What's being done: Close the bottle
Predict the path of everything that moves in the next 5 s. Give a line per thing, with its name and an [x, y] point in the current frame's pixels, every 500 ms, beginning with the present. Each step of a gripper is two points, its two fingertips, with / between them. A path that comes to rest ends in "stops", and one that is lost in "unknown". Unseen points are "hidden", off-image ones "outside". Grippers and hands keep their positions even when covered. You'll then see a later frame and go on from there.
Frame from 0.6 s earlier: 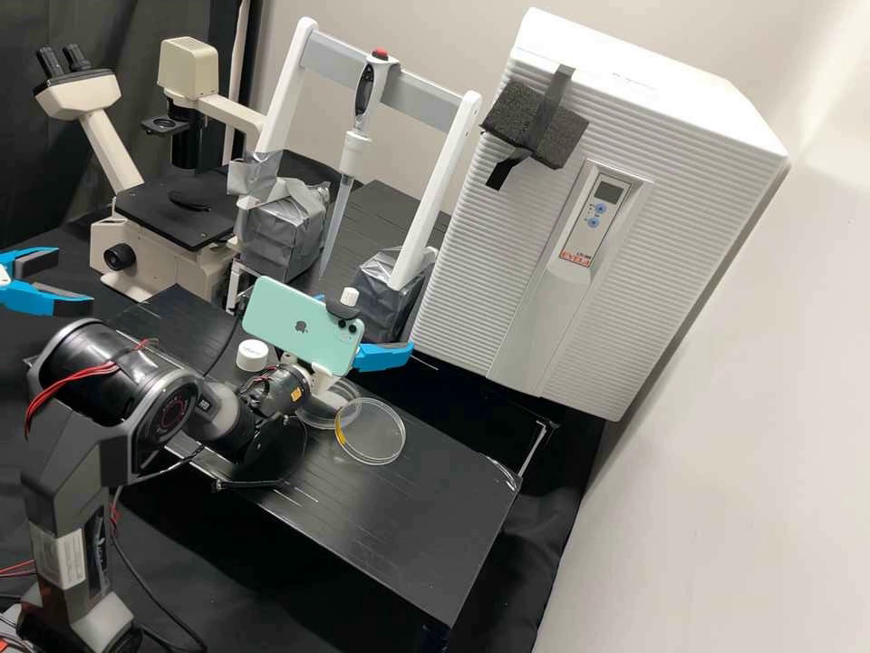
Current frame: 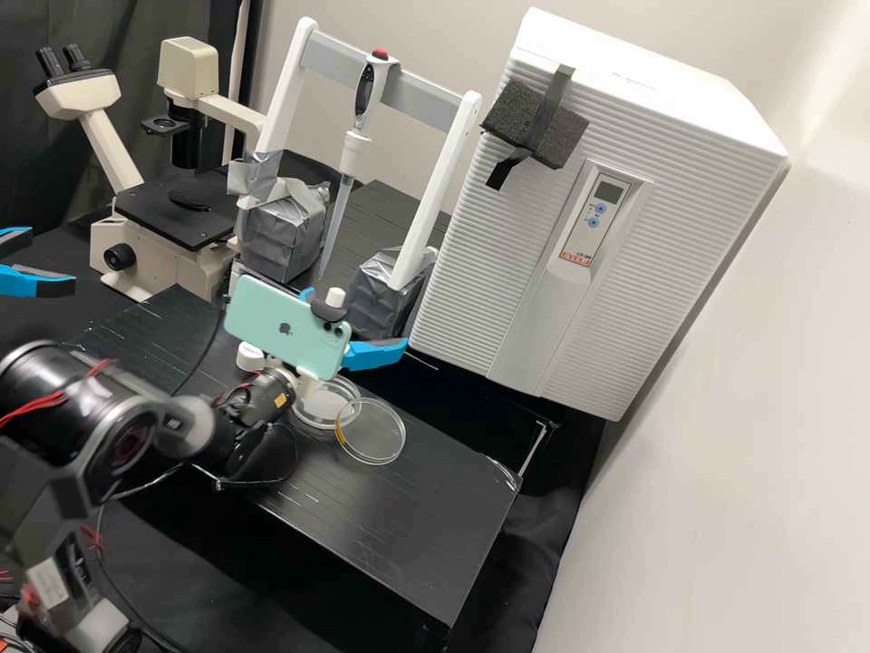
robot's left gripper: [69, 284]/[23, 237] [76, 284]/[35, 234] [84, 281]/[46, 231] [87, 278]/[49, 228] [89, 278]/[49, 229] [96, 276]/[58, 227] [99, 273]/[59, 225] [101, 269]/[62, 220] stops
robot's right gripper: [408, 352]/[299, 292] [345, 342]/[218, 296] [315, 361]/[186, 319] [310, 360]/[182, 319] [266, 328]/[239, 320] [273, 333]/[246, 325] [318, 356]/[189, 318] [277, 340]/[250, 333] [277, 339]/[250, 331] [279, 334]/[252, 326] [291, 318]/[264, 309]

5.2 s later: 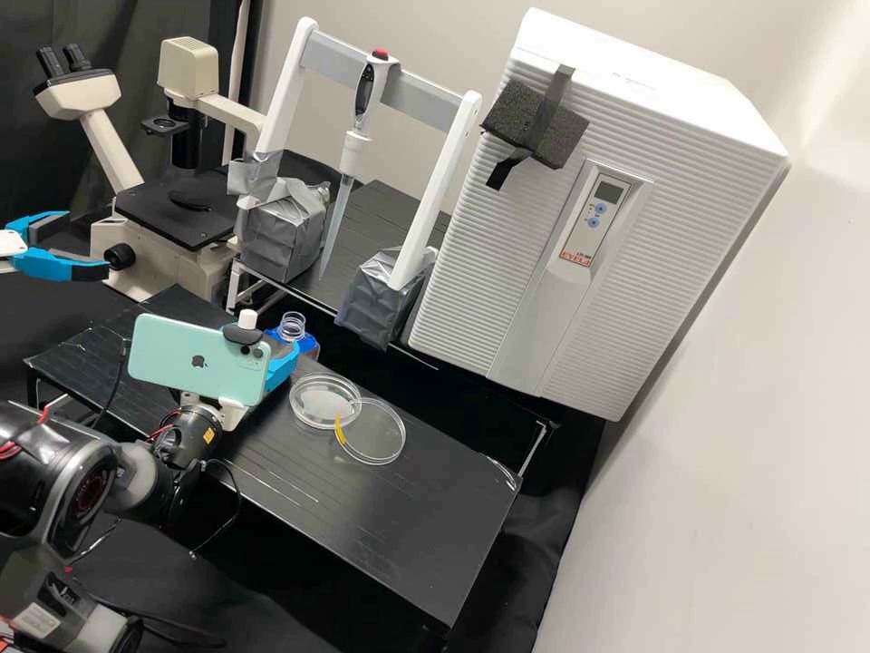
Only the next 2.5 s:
robot's right gripper: [278, 340]/[251, 331] [278, 337]/[251, 329] [278, 334]/[251, 326] [295, 303]/[268, 294] [309, 288]/[284, 279] [310, 286]/[285, 277]

